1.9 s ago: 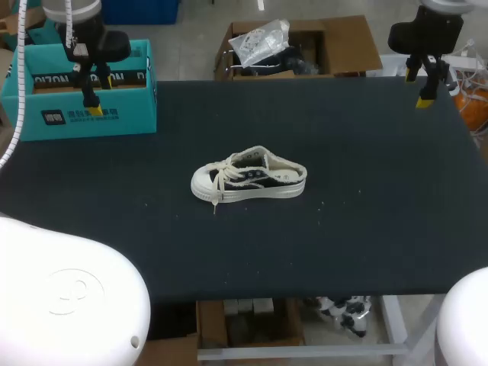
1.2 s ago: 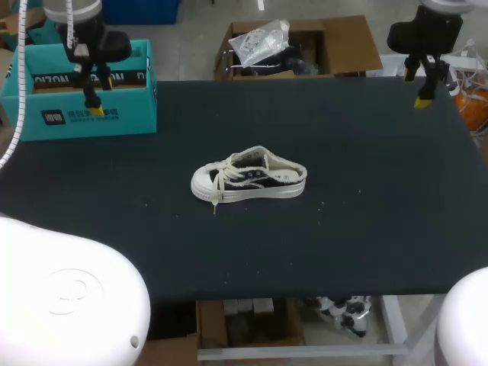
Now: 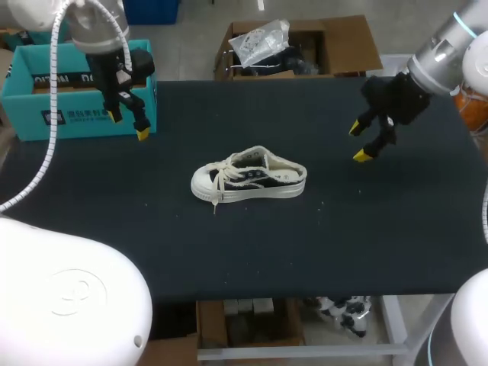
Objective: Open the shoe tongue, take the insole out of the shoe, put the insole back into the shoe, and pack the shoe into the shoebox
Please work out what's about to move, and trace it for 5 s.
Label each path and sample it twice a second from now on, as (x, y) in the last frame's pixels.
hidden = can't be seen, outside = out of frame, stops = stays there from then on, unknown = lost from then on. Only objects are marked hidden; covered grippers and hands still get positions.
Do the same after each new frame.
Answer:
robot's left gripper: (130, 123) (160, 133) (190, 143) (210, 145) (219, 147) (228, 149) (245, 149) (256, 151) (259, 155) (246, 145) (212, 150)
robot's right gripper: (358, 142) (344, 156) (323, 171) (308, 179) (298, 182) (294, 182) stops

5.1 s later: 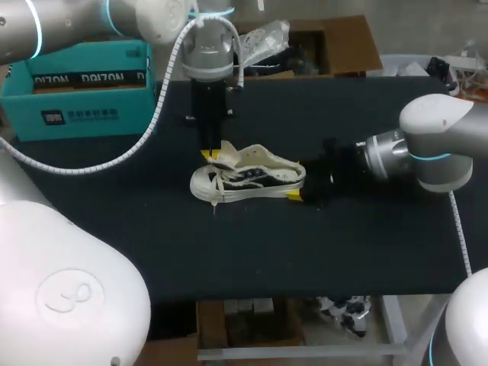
robot's left gripper: (209, 153) (206, 158) (217, 134) (237, 140) (248, 143) (253, 162) (253, 179) (257, 186) (257, 185) (255, 178) (256, 174)

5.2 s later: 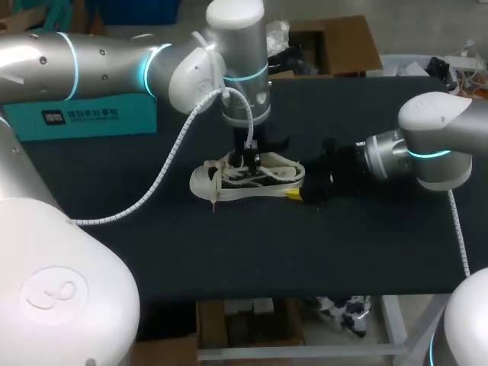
blue and white insole: (251, 176) (254, 165) (257, 175) (257, 175) (257, 175) (258, 174) (260, 170) (264, 165) (271, 156) (278, 139) (271, 115)
robot's left gripper: (256, 174) (253, 156) (268, 158) (281, 166) (284, 172) (289, 167) (289, 160) (286, 154) (291, 145) (295, 124) (284, 89)
robot's right gripper: (293, 181) (293, 181) (293, 182) (293, 182) (293, 182) (293, 182) (293, 181) (293, 182) (294, 181) (312, 180) (331, 171)

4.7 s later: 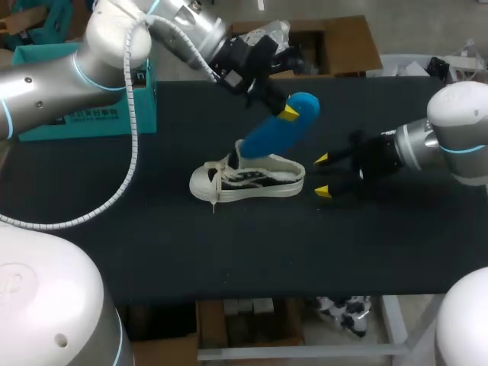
black and white canvas shoe: (247, 175) (247, 175) (247, 175) (247, 175) (247, 175) (247, 175) (247, 175) (247, 175) (251, 179) (256, 182) (260, 185)
blue and white insole: (278, 129) (266, 106) (257, 97) (229, 90) (191, 99) (171, 110) (157, 120) (142, 130) (167, 116) (192, 102) (217, 88)
robot's left gripper: (292, 109) (277, 83) (268, 72) (219, 63) (177, 73) (143, 90) (126, 102) (125, 105) (154, 92) (190, 72) (200, 64)
robot's right gripper: (322, 175) (332, 169) (327, 148) (309, 133) (283, 133) (268, 145) (263, 149) (260, 152) (262, 151) (268, 160) (275, 172)

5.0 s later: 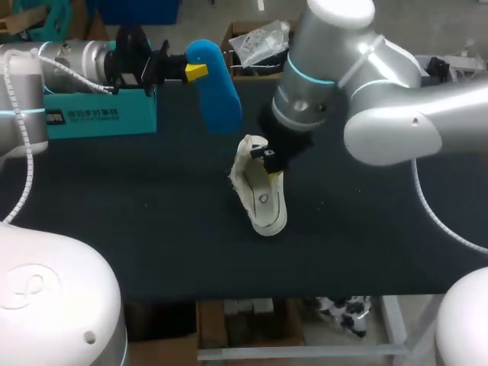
blue and white insole: (217, 88) (215, 95) (216, 105) (226, 131) (235, 148) (237, 152) stops
robot's left gripper: (200, 64) (192, 70) (201, 69) (211, 97) (223, 115) stops
robot's right gripper: (275, 172) (285, 166) (298, 166) (307, 166) (326, 169) (319, 174) (324, 172) (318, 167) (312, 159) (300, 170) (308, 181)

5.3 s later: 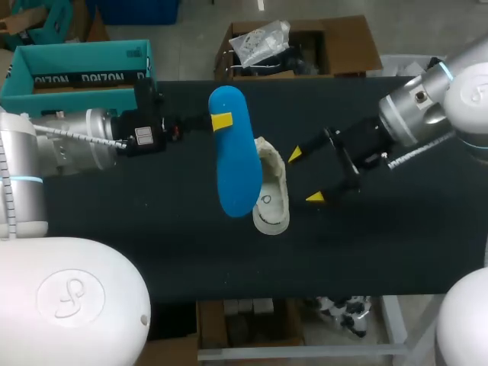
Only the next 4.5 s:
blue and white insole: (236, 153) (248, 155) (265, 161) (271, 163) (269, 165) (276, 176) (280, 183) (281, 190) (282, 201) (284, 202)
robot's left gripper: (223, 116) (236, 131) (253, 145) (258, 145) (255, 149) (226, 142) (217, 135) (218, 128) (220, 126) (225, 132)
robot's right gripper: (305, 181) (298, 183) (288, 183) (286, 186) (286, 187) (288, 193) (292, 194) (286, 203) (287, 216) (289, 217)

